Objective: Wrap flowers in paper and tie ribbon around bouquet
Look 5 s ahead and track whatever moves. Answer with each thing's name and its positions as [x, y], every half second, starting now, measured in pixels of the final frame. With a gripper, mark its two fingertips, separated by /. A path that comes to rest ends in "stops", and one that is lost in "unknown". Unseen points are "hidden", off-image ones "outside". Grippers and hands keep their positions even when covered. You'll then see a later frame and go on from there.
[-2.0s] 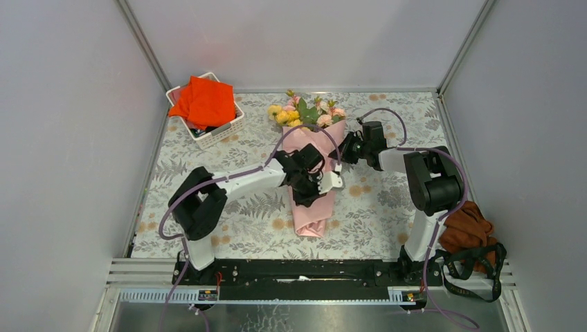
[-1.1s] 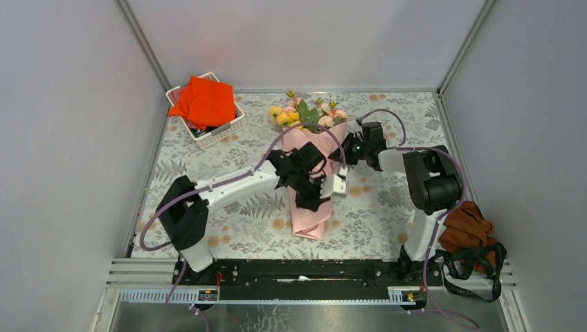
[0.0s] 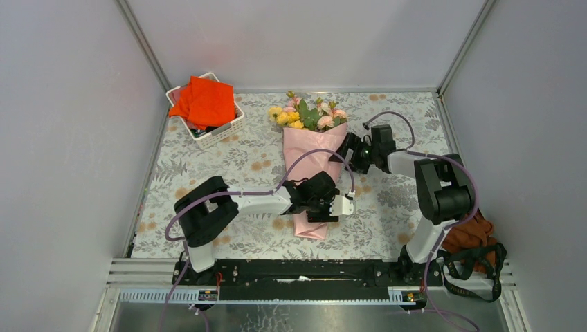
black ribbon: [472, 270] [472, 270] [463, 262] [463, 262] [462, 262] [461, 261] [457, 260] [452, 258] [449, 257] [449, 257] [448, 252]
robot's right gripper: [330, 160]/[345, 168] [335, 164]/[340, 167] [407, 163]/[420, 185] [454, 215]/[450, 240] [445, 235]/[438, 256] [442, 226]/[436, 248] [425, 230]/[422, 250] [412, 214]/[412, 214] [403, 190]/[403, 191] [398, 151]/[418, 153] [398, 235]/[414, 220]

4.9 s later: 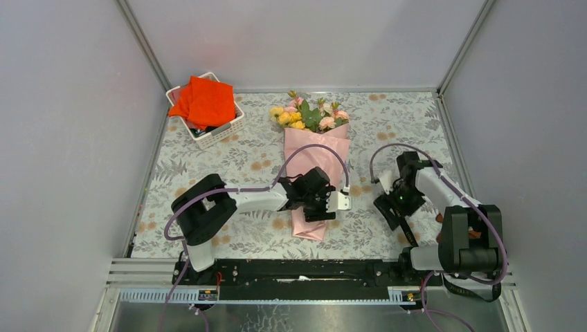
flower bouquet in pink paper: [313, 160] [313, 160] [313, 160] [313, 160] [313, 160] [313, 160] [312, 161] [310, 161] [306, 158] [300, 153] [303, 151]
black ribbon: [449, 257] [439, 224] [429, 192] [418, 160] [398, 170] [393, 195] [396, 201] stops
robot's left gripper: [322, 205]/[322, 220] [322, 205]/[322, 220] [322, 205]/[322, 220] [322, 205]/[322, 220] [322, 205]/[322, 220] [322, 205]/[322, 220] [323, 206]/[323, 221] [325, 206]/[325, 221] [324, 199]/[324, 218] [341, 179]/[346, 196] [340, 172]/[347, 187]
robot's right gripper: [393, 229]/[408, 215] [423, 250]/[431, 238] [412, 179]/[412, 179] outside outside [372, 127]/[395, 131] [337, 160]/[357, 167] [323, 158]/[337, 165] [322, 162]/[322, 162] [317, 154]/[317, 154] [320, 152]/[320, 152]

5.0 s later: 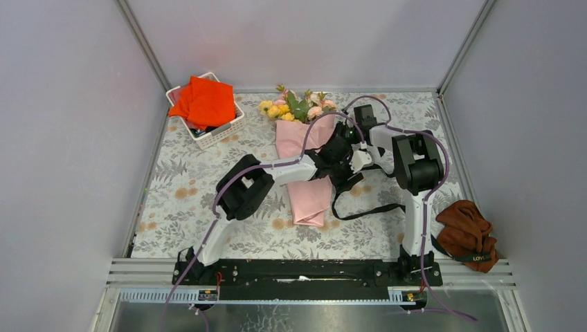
flower bouquet in pink paper: [304, 151] [303, 152] [305, 146] [305, 146] [307, 148] [308, 154] [310, 156] [311, 158] [309, 160] [305, 163] [303, 164]
black ribbon: [393, 204] [387, 209] [367, 227] [324, 225] [317, 203] [315, 201] [314, 201] [312, 200] [308, 201] [312, 209] [314, 211]
robot's left gripper: [341, 173]/[347, 186] [334, 203]/[334, 203] [281, 248]/[281, 248] [240, 208]/[240, 208] [235, 157]/[235, 157] [229, 159]/[243, 160] [263, 149]/[267, 166] [275, 167]/[275, 168] [254, 115]/[254, 115] [309, 163]/[309, 163] [318, 193]/[318, 193]
robot's right gripper: [321, 151]/[321, 151] [320, 153]/[320, 153] [320, 137]/[320, 137] [321, 134]/[321, 134] [322, 135]/[322, 135] [323, 146]/[323, 146] [326, 151]/[326, 151] [326, 152]/[326, 152] [327, 159]/[327, 159] [319, 167]/[319, 167] [329, 154]/[343, 152]

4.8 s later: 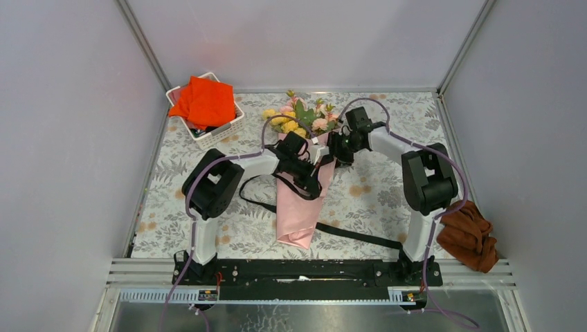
black ribbon: [314, 211] [314, 211] [314, 211] [319, 204] [327, 189] [331, 174] [310, 178] [302, 180] [300, 179] [297, 179] [294, 180]
robot's left gripper: [319, 193]/[319, 193] [318, 194]/[318, 194] [318, 194]/[318, 194] [316, 191]/[316, 191] [316, 188]/[316, 188] [315, 187]/[315, 187] [316, 182]/[316, 182] [309, 178]/[309, 178] [299, 163]/[299, 163] [309, 157]/[309, 157] [306, 158]/[306, 158]
robot's right gripper: [321, 165]/[330, 167] [342, 197]/[350, 178] [326, 233]/[326, 210] [337, 219]/[337, 219] [390, 162]/[390, 162] [405, 117]/[405, 117] [315, 143]/[315, 143] [311, 166]/[311, 166] [305, 143]/[305, 143] [287, 152]/[295, 152] [313, 130]/[322, 128]

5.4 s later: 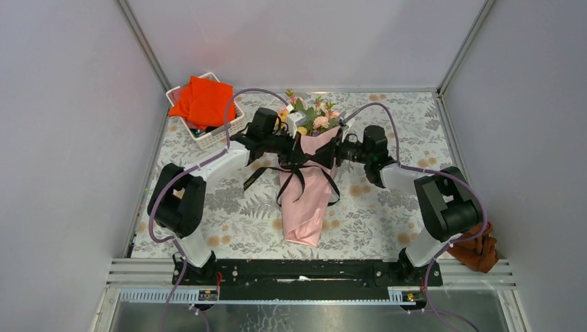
black ribbon: [294, 180] [294, 180] [294, 180] [295, 179] [296, 177] [299, 174] [302, 170] [305, 167] [307, 167] [305, 174] [303, 181]
robot's left gripper: [307, 158]/[307, 158] [305, 156]/[305, 156] [307, 153]/[307, 153] [309, 152]/[309, 152] [310, 153]/[310, 153] [275, 139]/[286, 146] [277, 156]/[282, 159] [280, 150]/[280, 150] [287, 127]/[287, 127] [278, 128]/[278, 128] [272, 140]/[280, 154]
robot's right gripper: [311, 158]/[315, 151] [303, 159]/[309, 151] [301, 165]/[308, 155] [300, 160]/[306, 153] [302, 147]/[302, 147] [309, 144]/[309, 144] [312, 147]/[312, 147] [329, 131]/[329, 131] [331, 152]/[331, 152] [327, 165]/[327, 165] [319, 167]/[319, 167]

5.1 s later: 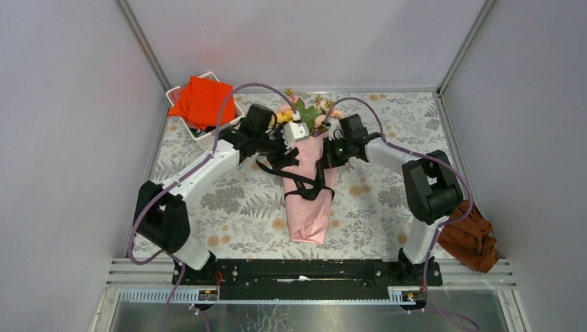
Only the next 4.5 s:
black ribbon: [303, 183] [306, 181] [307, 179] [303, 176] [302, 177] [304, 179] [305, 180] [304, 176] [302, 167] [306, 172]
robot's left gripper: [287, 148]/[292, 164] [301, 172]/[302, 189] [307, 189]/[307, 191] [315, 156]/[315, 156] [301, 143]/[305, 160] [310, 171]/[309, 190] [307, 177]/[307, 187] [305, 182]/[305, 182] [311, 160]/[311, 160] [311, 166]/[311, 166]
robot's right gripper: [320, 167]/[320, 167] [330, 160]/[330, 160] [329, 160]/[329, 160] [330, 161]/[330, 161] [331, 165]/[331, 165] [327, 167]/[327, 167] [324, 170]/[324, 170] [324, 174]/[324, 174] [316, 181]/[316, 181] [330, 170]/[338, 171]

